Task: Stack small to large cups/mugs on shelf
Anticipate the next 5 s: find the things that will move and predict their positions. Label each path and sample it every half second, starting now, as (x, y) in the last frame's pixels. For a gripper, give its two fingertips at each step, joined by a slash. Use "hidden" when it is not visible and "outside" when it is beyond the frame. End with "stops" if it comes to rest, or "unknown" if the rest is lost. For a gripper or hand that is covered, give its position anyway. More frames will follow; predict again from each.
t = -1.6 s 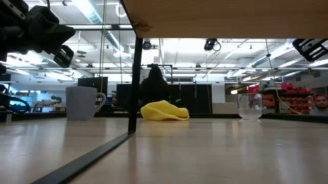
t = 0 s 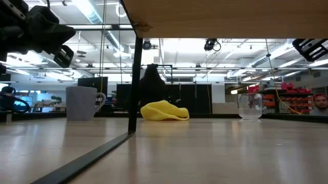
robot's left gripper: (74, 34)/(73, 32) (74, 33)/(73, 32) (75, 30)/(73, 29) (75, 30)/(73, 29) (78, 22)/(76, 21) (82, 39)/(83, 39) (77, 50)/(78, 50) (72, 78)/(75, 78) (73, 85)/(79, 85) (73, 87)/(79, 86) (76, 94)/(81, 93)
robot's right gripper: outside outside outside outside outside outside/(272, 1) (266, 12)/(264, 18) (264, 25)/(262, 32) (265, 28)/(262, 34) (265, 29)/(263, 36) (266, 31)/(263, 38)

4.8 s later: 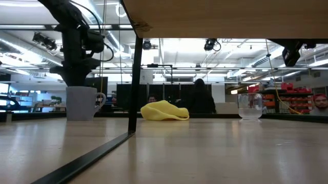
white ceramic mug: (84, 103) (86, 103) (89, 103) (81, 102) (87, 101) (88, 102) (88, 102) (88, 102) (91, 102) (94, 102) (95, 102)
robot's left gripper: (75, 92)/(80, 92) (79, 94)/(80, 94) (87, 92)/(87, 92) (93, 87)/(93, 87) (98, 85)/(97, 85) (101, 88)/(99, 88) (87, 70)/(90, 70) (82, 75)/(87, 75) (73, 86)/(78, 86) (80, 86)/(86, 85) (82, 81)/(87, 80)
robot's right gripper: (265, 29)/(263, 36) (266, 32)/(263, 39) (266, 32)/(263, 39) (266, 33)/(263, 40) (266, 33)/(264, 39) (266, 34)/(264, 41) (268, 35)/(265, 42) (271, 31)/(268, 39) (271, 34)/(268, 41) (271, 36)/(267, 44) (271, 36)/(267, 44)

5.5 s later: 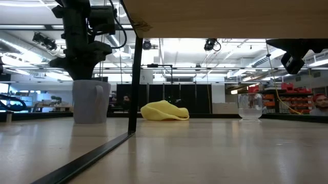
white ceramic mug: (91, 102) (101, 80) (113, 54) hidden hidden hidden hidden hidden hidden hidden hidden
robot's left gripper: (82, 89)/(87, 87) (88, 91)/(88, 91) (107, 51)/(108, 51) outside outside outside outside outside outside outside outside
robot's right gripper: (271, 36)/(267, 44) (271, 36)/(267, 44) (271, 37)/(267, 44) (270, 37)/(267, 45) (269, 39)/(266, 46) (269, 26)/(266, 33) (269, 26)/(266, 33) (269, 28)/(265, 36) (268, 31)/(265, 38) stops

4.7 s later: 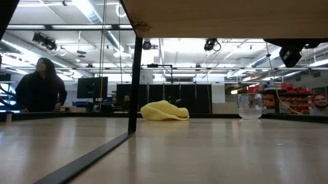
robot's left gripper: outside outside outside (88, 7)/(86, 3) outside outside outside outside outside outside outside
robot's right gripper: (268, 34)/(264, 41) (267, 25)/(264, 33) outside outside outside outside outside outside outside outside outside

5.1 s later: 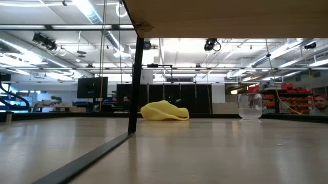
robot's left gripper: outside outside (68, 9)/(67, 7) outside (7, 41)/(7, 41) outside outside outside outside outside outside
robot's right gripper: outside outside outside (286, 26)/(284, 30) (253, 2)/(253, 6) outside/(257, 1) (261, 5)/(261, 8) stops

